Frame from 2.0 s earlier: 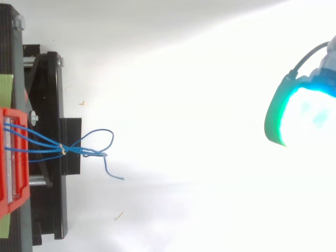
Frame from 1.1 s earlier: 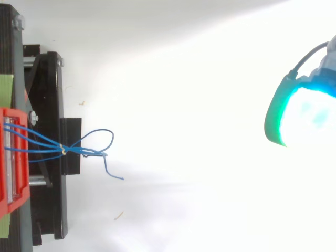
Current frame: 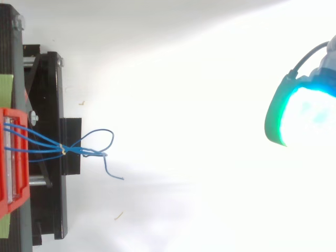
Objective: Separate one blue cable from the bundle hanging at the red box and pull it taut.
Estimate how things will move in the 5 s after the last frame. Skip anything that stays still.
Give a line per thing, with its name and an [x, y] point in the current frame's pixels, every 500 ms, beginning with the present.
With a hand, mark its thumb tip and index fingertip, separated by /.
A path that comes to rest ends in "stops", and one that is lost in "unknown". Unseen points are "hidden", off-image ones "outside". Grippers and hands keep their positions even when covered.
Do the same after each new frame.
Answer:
five-fingered robot hand: [335, 194]/[298, 144] [335, 198]/[294, 148] [259, 167]/[200, 140] [188, 146]/[145, 113] [136, 139]/[104, 105] [124, 155]/[84, 130] [117, 159]/[72, 138] [111, 165]/[70, 150] [107, 177]/[67, 166] [102, 176]/[62, 169] [96, 171]/[57, 167]

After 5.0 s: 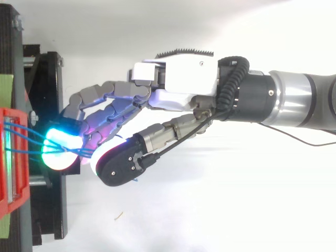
blue cable: [80, 149] [82, 149] [85, 149] [86, 148] [86, 147] [86, 146] [86, 146] [86, 147] [85, 141] [85, 141] [83, 149]
blue cable: [56, 147] [57, 145] [59, 144] [60, 142] [60, 142] [61, 141] [61, 141] [61, 142] [61, 138] [61, 138] [59, 145]
five-fingered robot hand: [96, 171]/[57, 167] [95, 171]/[67, 171] [95, 171]/[77, 174] [94, 172]/[81, 175] [93, 175]/[83, 175] [92, 177]/[84, 175] [90, 173]/[83, 175] [88, 164]/[82, 174] [91, 172]/[80, 167] [86, 171]/[79, 167] [82, 189]/[73, 175]

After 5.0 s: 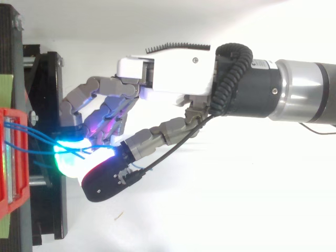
blue cable: [59, 152] [59, 152] [60, 152] [61, 152] [61, 152] [60, 153] [61, 153] [61, 152] [61, 151] [61, 153] [59, 161]
five-fingered robot hand: [82, 189]/[73, 175] [77, 180]/[74, 176] [93, 188]/[85, 174] [88, 174]/[91, 174] [82, 170]/[87, 173] [81, 174]/[84, 172] [84, 179]/[86, 172] [86, 179]/[88, 171] [91, 188]/[88, 170] [85, 180]/[89, 170] [87, 184]/[89, 170]

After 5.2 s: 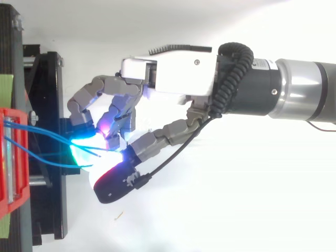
blue cable: [86, 146] [86, 145] [88, 145] [90, 145] [92, 143] [93, 137] [93, 133] stops
blue cable: [61, 140] [61, 139] [62, 139] [63, 139] [64, 137] [65, 132] [65, 129] [65, 131] stops
blue cable: [58, 164] [57, 167] [57, 172] [57, 177] [56, 182] [54, 187] [54, 189] [53, 191] [52, 194] stops
five-fingered robot hand: [93, 191]/[89, 170] [84, 178]/[89, 171] [88, 176]/[94, 171] [99, 184]/[104, 170] [107, 185]/[110, 167] [112, 179]/[113, 160] [106, 166]/[114, 155] [109, 166]/[115, 154] [117, 175]/[116, 154] [111, 169]/[116, 153] [100, 151]/[116, 153]

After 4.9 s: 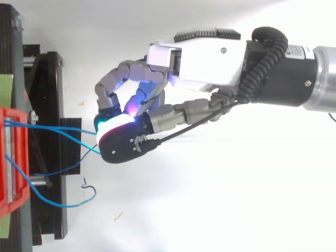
blue cable: [94, 133] [94, 141] [95, 140] [95, 137] [96, 134] [97, 132] [97, 131] [97, 133] [100, 138] [102, 143] [102, 143]
blue cable: [64, 134] [65, 133] [65, 132] [66, 132] [66, 131] [67, 130] [67, 127] [68, 127] [71, 129] [73, 131] [75, 134]
blue cable: [52, 194] [52, 196] [51, 196] [51, 196] [51, 196] [51, 196] [51, 196] [51, 196] [50, 198] [49, 199] [48, 200]
five-fingered robot hand: [99, 149]/[116, 153] [104, 158]/[116, 153] [106, 156]/[115, 150] [107, 151]/[114, 147] [108, 146]/[113, 144] [112, 140]/[117, 142] [113, 140]/[116, 141] [120, 142]/[122, 142] [137, 146]/[136, 146] [154, 150]/[150, 149] [151, 150]/[149, 150]

